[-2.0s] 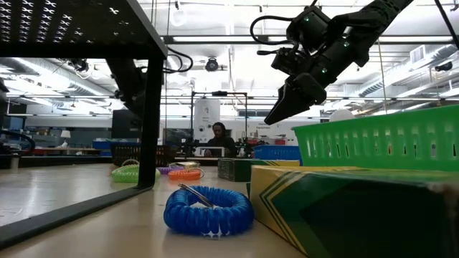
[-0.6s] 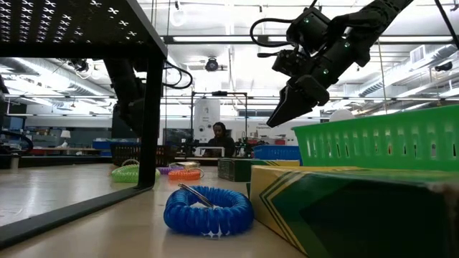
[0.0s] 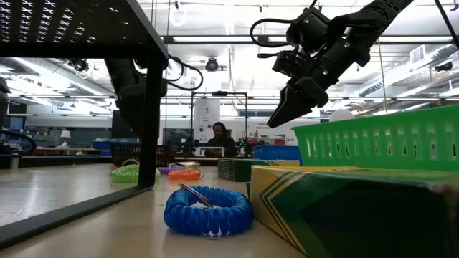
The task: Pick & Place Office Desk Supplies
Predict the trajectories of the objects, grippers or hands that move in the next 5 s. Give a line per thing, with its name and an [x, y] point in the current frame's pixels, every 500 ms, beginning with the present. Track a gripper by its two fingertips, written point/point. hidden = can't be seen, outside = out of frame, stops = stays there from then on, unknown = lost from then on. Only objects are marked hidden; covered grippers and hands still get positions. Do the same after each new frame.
light blue coil keychain: hidden hidden hidden hidden hidden hidden [124, 166] [145, 154] [176, 135] [225, 77] [206, 92]
left gripper: [147, 142]/[147, 142] [138, 150]/[141, 150] [128, 158]/[135, 157] [119, 166]/[129, 165] [117, 169]/[128, 169] [117, 171]/[125, 170] [125, 165]/[128, 164] [151, 146]/[153, 145] [186, 122]/[189, 120] [227, 69]/[228, 67] [208, 85]/[209, 84]

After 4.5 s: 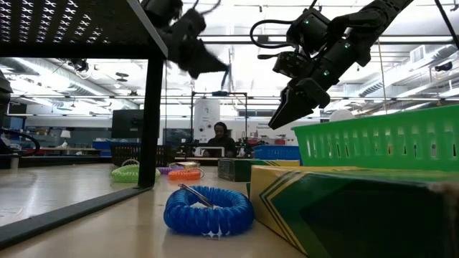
light blue coil keychain: [225, 77] [206, 92] [187, 107] [176, 116] hidden hidden hidden hidden hidden hidden hidden
left gripper: [227, 69]/[228, 67] [208, 85]/[209, 84] [189, 101]/[191, 100] [167, 122]/[169, 121] [152, 142]/[149, 142] [153, 145]/[144, 146] [152, 142]/[145, 143] [151, 140]/[146, 140] [164, 104]/[160, 98] [177, 67]/[174, 57] [181, 54]/[178, 42]
right gripper: [273, 129]/[269, 125] [273, 129]/[269, 125] [273, 129]/[269, 125] [273, 129]/[269, 125] [273, 129]/[269, 125] [272, 128]/[268, 125] [270, 127]/[267, 124] [269, 125]/[265, 123] [255, 123]/[250, 121] [242, 121]/[234, 120] [230, 133]/[220, 131]

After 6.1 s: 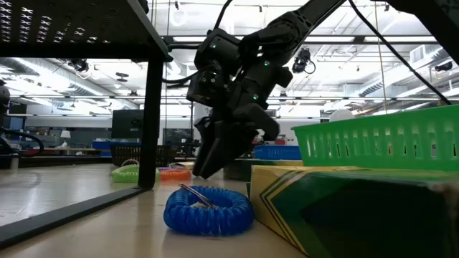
orange coil keychain: [174, 174] [174, 174] [174, 174] [184, 173] [199, 172] [212, 175] [223, 176] [223, 176] [223, 176] [222, 176] [211, 164]
right gripper: [204, 178]/[194, 174] [200, 174]/[192, 172] [183, 161]/[177, 158] [184, 167]/[180, 164] [197, 177]/[194, 175] [207, 174]/[201, 171] [210, 163]/[199, 160] [218, 165]/[206, 162] [222, 173]/[209, 170] [217, 178]/[209, 175] [205, 165]/[200, 162]

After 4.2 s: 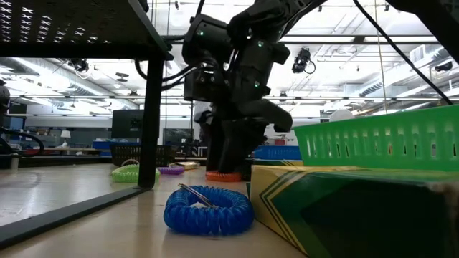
orange coil keychain: [223, 176] [222, 176] [205, 157] [192, 131] [182, 101] [184, 79] [230, 98] [258, 122] [276, 141] hidden hidden
left gripper: [174, 58]/[171, 47] [174, 58]/[171, 47] [174, 58]/[171, 47] [173, 53]/[170, 41] [173, 46]/[167, 31] [173, 39]/[164, 22] outside outside outside outside outside
right gripper: [222, 178]/[209, 175] [214, 178]/[209, 176] [198, 156]/[194, 153] [187, 129]/[184, 125] [179, 98]/[177, 94] [184, 77]/[182, 73] [230, 96]/[228, 93] [257, 121]/[256, 119] [277, 141]/[275, 140] [282, 145]/[275, 145] [278, 144]/[273, 143]

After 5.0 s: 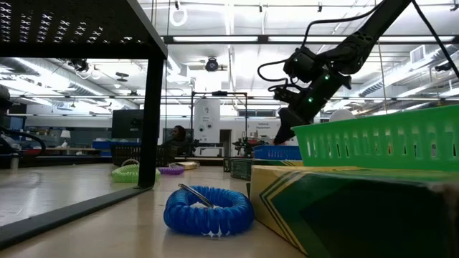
purple coil keychain: [170, 171] [170, 171] [170, 171] [170, 171] [170, 171] [170, 171] [170, 171] [170, 161] [169, 150] [169, 143] hidden
right gripper: [278, 144]/[273, 143] [255, 123]/[251, 121] [235, 127]/[227, 125] [208, 151]/[198, 148] [194, 163]/[184, 160] [189, 168]/[181, 166] [183, 173]/[178, 171] [176, 161]/[172, 158] [169, 144]/[165, 141] [155, 108]/[152, 106] [131, 46]/[130, 43]

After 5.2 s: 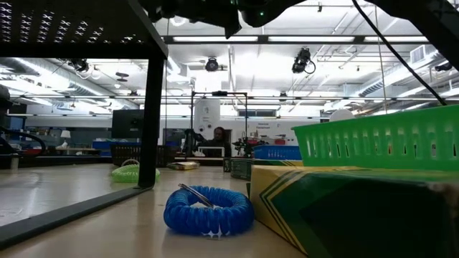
purple coil keychain: hidden hidden hidden [224, 27] [267, 86] [276, 116] [280, 135] hidden hidden hidden hidden
right gripper: [122, 21]/[120, 19] [119, 19]/[118, 16] [174, 22]/[173, 19] [229, 24]/[228, 21] [268, 82]/[267, 80] [276, 111]/[275, 109] [281, 133]/[278, 131] [279, 136]/[276, 134] [273, 127]/[270, 125] [266, 119]/[263, 115] [259, 117]/[255, 113]

